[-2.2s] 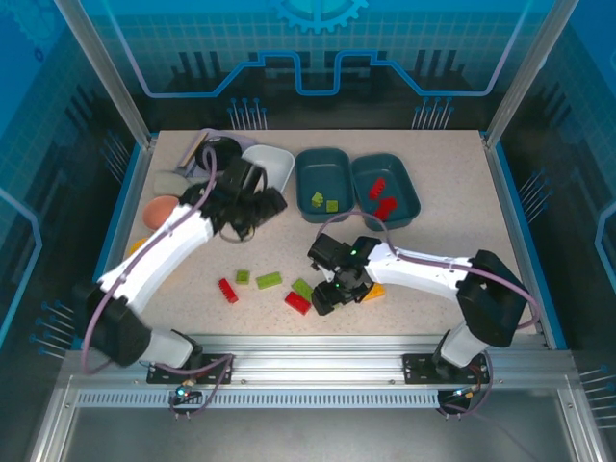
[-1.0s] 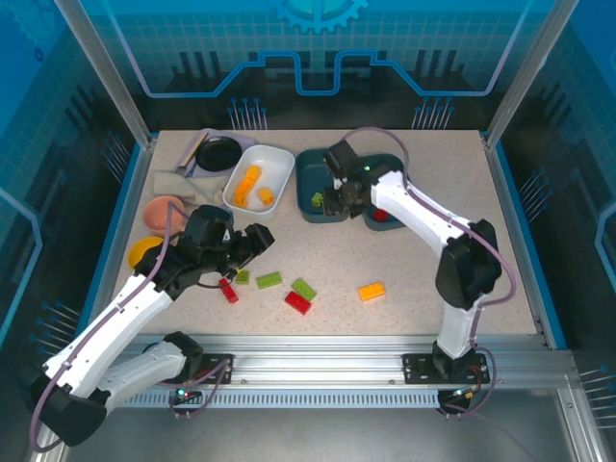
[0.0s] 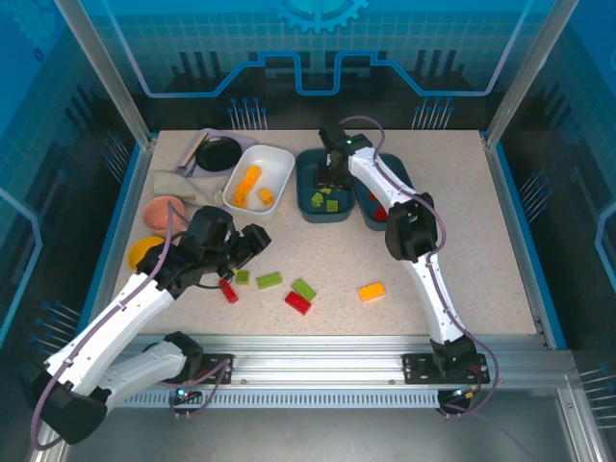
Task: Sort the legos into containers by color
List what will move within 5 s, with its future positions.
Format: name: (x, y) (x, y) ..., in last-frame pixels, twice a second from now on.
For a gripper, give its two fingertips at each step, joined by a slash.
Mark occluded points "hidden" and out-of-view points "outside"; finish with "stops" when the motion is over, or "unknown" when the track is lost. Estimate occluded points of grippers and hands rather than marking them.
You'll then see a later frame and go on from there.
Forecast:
narrow red brick: (228, 291) (228, 291) (228, 291) (228, 291) (236, 289) (346, 191) (368, 175) (366, 184) stops
small green square brick: (243, 277) (243, 277) hidden hidden (241, 239) (241, 239) hidden hidden (241, 239) (241, 239) (247, 234)
robot's left gripper: (244, 259)/(266, 241) (217, 282)/(241, 261) (172, 314)/(193, 290) (163, 322)/(184, 298) (169, 316)/(190, 293) (233, 271)/(254, 253) (260, 245)/(280, 228) (253, 246)/(274, 229) (227, 248)/(249, 233) (231, 240)/(252, 233) (233, 242)/(248, 237)
robot's right gripper: (319, 187)/(334, 188) (304, 190)/(323, 187) (239, 293)/(255, 279) (223, 298)/(238, 287) (232, 292)/(239, 289) (337, 188)/(345, 189) (362, 168)/(368, 170) (361, 174)/(375, 179) (307, 198)/(330, 195) (300, 245)/(323, 240) (302, 244)/(324, 239)

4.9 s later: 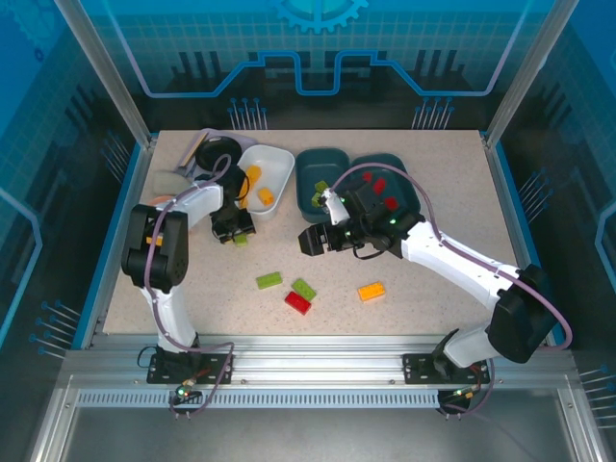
small green square brick: (241, 239) (272, 217) (304, 195) (322, 187) (332, 189) (335, 188) (335, 187) (335, 187) (335, 187) (335, 187) hidden
orange brick: (372, 291) (372, 291) (372, 291) (372, 291) (372, 291) (372, 291) (372, 291) (361, 280) (299, 215) (276, 181) (274, 177)
robot's left gripper: (233, 241)/(248, 236) (237, 241)/(249, 239) (288, 201)/(300, 198) (324, 190)/(335, 186) (329, 192)/(350, 186) (360, 267)/(382, 281) (358, 285)/(376, 302) (362, 286)/(370, 293) (296, 206)/(308, 206) (268, 177)/(277, 174) (265, 179)/(279, 174)
robot's right gripper: (302, 244)/(324, 239) (307, 243)/(328, 238) (364, 192)/(386, 199) (369, 187)/(388, 197) (374, 207)/(395, 216) (406, 257)/(430, 265) (415, 282)/(438, 292) (415, 284)/(437, 294) (377, 258)/(399, 264) (312, 222)/(333, 223) (308, 220)/(329, 222)

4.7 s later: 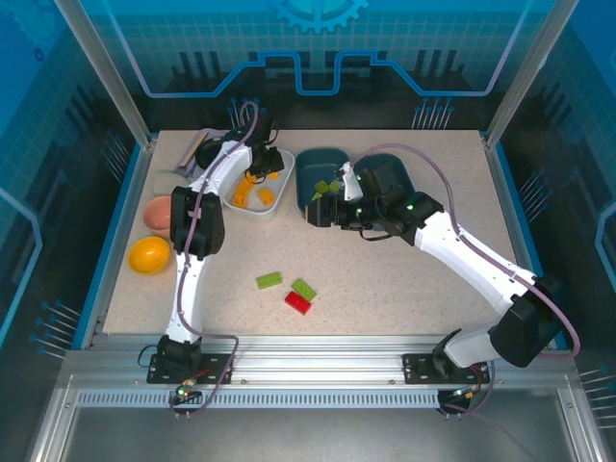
long green brick: (269, 280) (269, 280) hidden (269, 280) (275, 272) (295, 240) (318, 193) (315, 178) (310, 176) stops
robot's left gripper: (267, 173)/(276, 169) (261, 178)/(280, 170) (227, 218)/(248, 198) (203, 273)/(220, 249) (202, 277)/(219, 254) (220, 283)/(236, 261) (247, 254)/(265, 234) (263, 218)/(281, 199) (261, 217)/(279, 198) (229, 269)/(250, 252) (217, 294)/(239, 276)
robot's right gripper: (308, 215)/(330, 218) (302, 227)/(324, 225) (272, 285)/(292, 260) (268, 292)/(282, 265) (271, 274)/(279, 263) (284, 253)/(291, 247) (314, 187)/(323, 187) (310, 173)/(320, 176) (306, 171)/(321, 176) (298, 270)/(318, 261) (305, 324)/(325, 308)

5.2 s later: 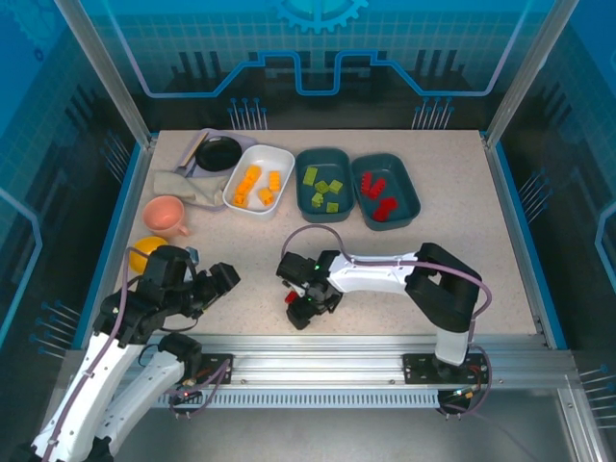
wide red brick: (297, 302) hidden hidden hidden hidden (392, 186) (391, 185) (391, 185) hidden hidden hidden
long green brick: hidden hidden hidden hidden hidden (301, 283) (302, 284) (304, 285) hidden hidden (316, 172)
robot's left gripper: (216, 296)/(237, 278) (215, 299)/(236, 280) (228, 287)/(248, 269) (281, 232)/(302, 216) (305, 199)/(325, 183) (305, 200)/(325, 184) (255, 240)/(278, 225) (222, 275)/(245, 258) (222, 278)/(245, 260) (252, 247)/(275, 230) (273, 204)/(293, 187)
robot's right gripper: (301, 321)/(320, 306) (299, 310)/(309, 301) (306, 271)/(315, 265) (380, 188)/(390, 189) (385, 183)/(394, 183) (381, 184)/(399, 183) (307, 242)/(330, 229) (298, 291)/(315, 276) (300, 285)/(308, 279) (311, 200)/(320, 198) (313, 170)/(321, 174)

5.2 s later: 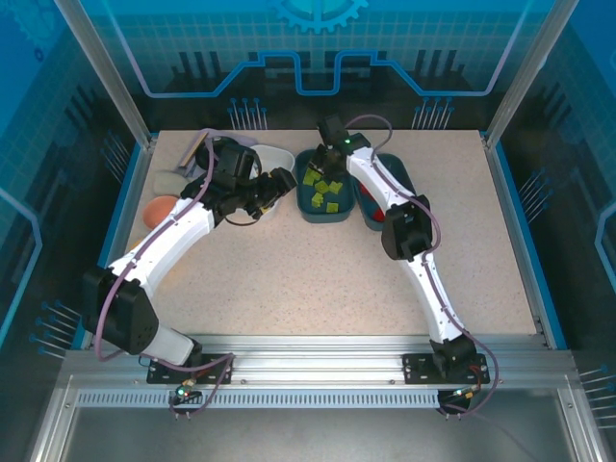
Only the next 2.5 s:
robot's left gripper: (273, 203)/(293, 186) (273, 202)/(293, 185) (251, 209)/(277, 188) (192, 240)/(228, 226) (184, 247)/(220, 242) (192, 222)/(224, 217)
robot's right gripper: (314, 169)/(321, 174) (320, 164)/(331, 175) (311, 152)/(334, 164) (396, 227)/(432, 232) (419, 245)/(454, 248) (408, 220)/(441, 219)

